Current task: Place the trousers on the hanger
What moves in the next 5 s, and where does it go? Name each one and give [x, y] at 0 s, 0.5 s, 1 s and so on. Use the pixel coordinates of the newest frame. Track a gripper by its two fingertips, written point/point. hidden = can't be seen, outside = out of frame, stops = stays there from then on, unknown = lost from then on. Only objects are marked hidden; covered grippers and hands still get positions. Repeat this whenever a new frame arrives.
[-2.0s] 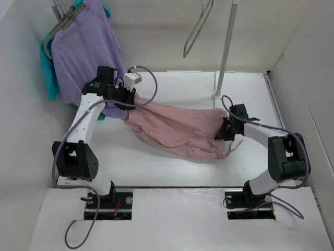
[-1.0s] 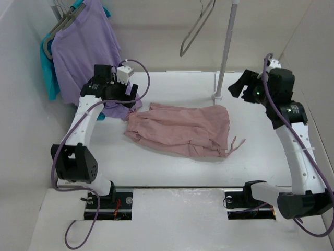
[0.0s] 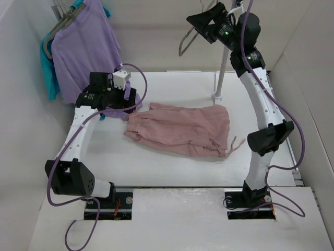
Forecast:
grey hanger: [199, 24] [196, 23] [193, 20] [184, 52] [187, 109] [190, 124] [190, 127] [189, 128] [194, 123] [202, 128] [207, 130]
robot's left gripper: [118, 100]/[136, 107] [119, 100]/[136, 107] [119, 101]/[136, 108] [125, 100]/[140, 110] [149, 99]/[158, 112] [164, 115]/[174, 121] [177, 125]/[178, 125] [176, 125]/[176, 125] [181, 122]/[182, 122] [196, 122]/[196, 122] [194, 124]/[195, 125]
robot's right gripper: [188, 18]/[195, 26] [185, 22]/[187, 25] [183, 24]/[183, 24] [177, 63]/[177, 63] [181, 117]/[182, 117] [185, 137]/[185, 137] [185, 135]/[185, 136] [198, 119]/[210, 124] [219, 136]/[230, 147] [223, 142]/[223, 142] [224, 127]/[224, 127]

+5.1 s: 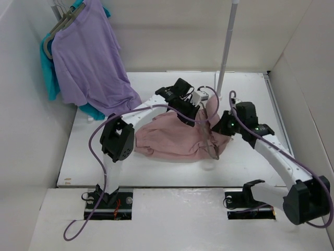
pink trousers: [181, 134] [174, 136] [170, 134] [174, 137] [175, 141] [170, 143] [163, 143] [162, 143] [168, 142] stops
grey hanger: [208, 130] [198, 136] [195, 134] [199, 134] [201, 135] [197, 138] [191, 142] [188, 144] [191, 143] [193, 142] [195, 141]
robot's left gripper: [193, 125]/[194, 125] [185, 132]/[186, 132] [183, 129]/[184, 130] [186, 129]/[186, 129] [186, 131]/[187, 131] [185, 131]/[186, 131] [186, 136]/[186, 136] [184, 135]/[184, 136] [183, 134]/[184, 135] [185, 133]/[185, 133] [189, 130]/[189, 131]
robot's right gripper: [212, 129]/[212, 129] [195, 142]/[195, 142] [190, 139]/[192, 140] [203, 120]/[210, 120] [195, 124]/[195, 124] [187, 132]/[187, 132] [185, 139]/[185, 139] [179, 139]/[179, 139] [192, 134]/[193, 134] [196, 118]/[196, 118] [187, 124]/[187, 124]

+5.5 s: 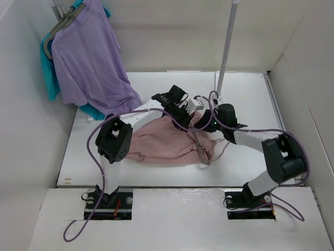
pink trousers: [170, 140] [170, 140] [170, 140] [171, 139] [172, 131] [173, 128] [176, 127] [177, 129] [177, 129] [177, 125] [177, 122]
grey hanger: [197, 140] [197, 139] [197, 139] [194, 140] [192, 138] [191, 137] [193, 137] [194, 140] [194, 140] [191, 137] [190, 135]
robot's right gripper: [194, 125]/[196, 126] [201, 150]/[201, 150] [207, 134]/[207, 134] [203, 150]/[203, 150] [188, 148]/[188, 148] [181, 144]/[181, 144] [190, 139]/[190, 139] [196, 136]/[196, 136] [190, 147]/[190, 147] [182, 140]/[182, 140] [196, 131]/[198, 131]

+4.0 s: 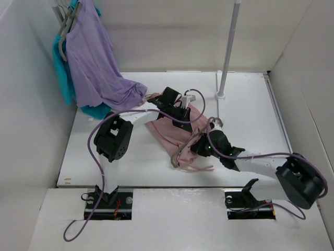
pink trousers: [177, 129] [177, 125] [177, 122] [177, 123] [176, 123] [177, 123] [179, 124] [174, 128] [174, 128] [173, 128] [171, 126]
grey hanger: [194, 140] [191, 137] [190, 135] [190, 135] [190, 135] [194, 134] [199, 131] [195, 132] [196, 131] [197, 131] [194, 129]
robot's left gripper: [192, 131]/[192, 131] [190, 128]/[191, 128] [190, 129]/[190, 130] [189, 129]/[189, 129] [189, 129]/[190, 129] [188, 129]/[191, 130] [183, 119]/[187, 125] [186, 130]/[193, 134] [192, 128]/[195, 130] [186, 124]/[191, 126] [192, 125]/[195, 126]
robot's right gripper: [190, 147]/[190, 147] [182, 140]/[182, 140] [196, 131]/[198, 131] [191, 131]/[194, 134] [189, 133]/[192, 137] [187, 133]/[189, 135] [195, 129]/[196, 130] [191, 131]/[192, 131] stops

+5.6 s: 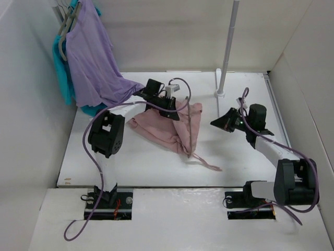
pink trousers: [168, 124] [162, 127] [161, 126] [160, 126] [161, 120] [165, 113] [169, 113] [176, 113] [182, 123] [186, 122] [187, 124]
grey hanger: [189, 128] [190, 130] [190, 129] [189, 129] [185, 126] [184, 119] [190, 120] [200, 119] [205, 119] [199, 113] [199, 114]
robot's left gripper: [179, 119]/[180, 119] [185, 122]/[185, 123] [184, 122]/[185, 122] [184, 122]/[185, 122] [187, 124]/[187, 124] [192, 104]/[193, 104] [185, 96]/[185, 96] [162, 98]/[163, 99] [148, 110]/[156, 116] [168, 78]/[174, 94] [191, 86]/[193, 104]
robot's right gripper: [210, 123]/[210, 123] [197, 129]/[199, 130] [189, 135]/[193, 136] [189, 133]/[192, 134] [190, 129]/[190, 129] [184, 122]/[184, 122] [190, 126]/[190, 126] [203, 125]/[203, 125] [206, 122]/[206, 122] [203, 114]/[203, 114] [201, 117]/[201, 117]

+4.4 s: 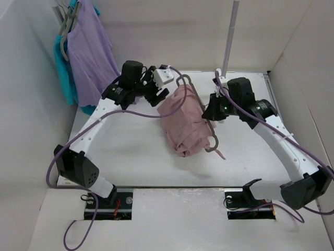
pink trousers: [186, 121] [187, 124] [188, 129] [199, 140] [198, 141] [200, 109] [201, 76] [205, 43] [204, 33] [206, 31] [204, 41]
grey hanger: [199, 113] [199, 114] [200, 115] [202, 116] [202, 117] [208, 88] [215, 55] [221, 24] [217, 13] [220, 10] [216, 14]
robot's left gripper: [159, 84]/[166, 97] [189, 84]/[191, 102] [194, 95]/[193, 101] [192, 102]/[191, 105] [193, 102]/[192, 104] [187, 79]/[193, 99] [153, 86]/[169, 99] [132, 102]/[150, 110] [130, 106]/[148, 112] [130, 106]/[148, 113] [132, 109]/[149, 116]
robot's right gripper: [203, 115]/[203, 115] [202, 116]/[202, 116] [200, 116]/[200, 116] [201, 113]/[203, 113] [204, 118]/[204, 118] [213, 110]/[213, 109] [224, 68]/[224, 68] [222, 28]/[222, 28] [218, 13]/[218, 13] [213, 15]/[218, 16] [212, 30]/[232, 34]

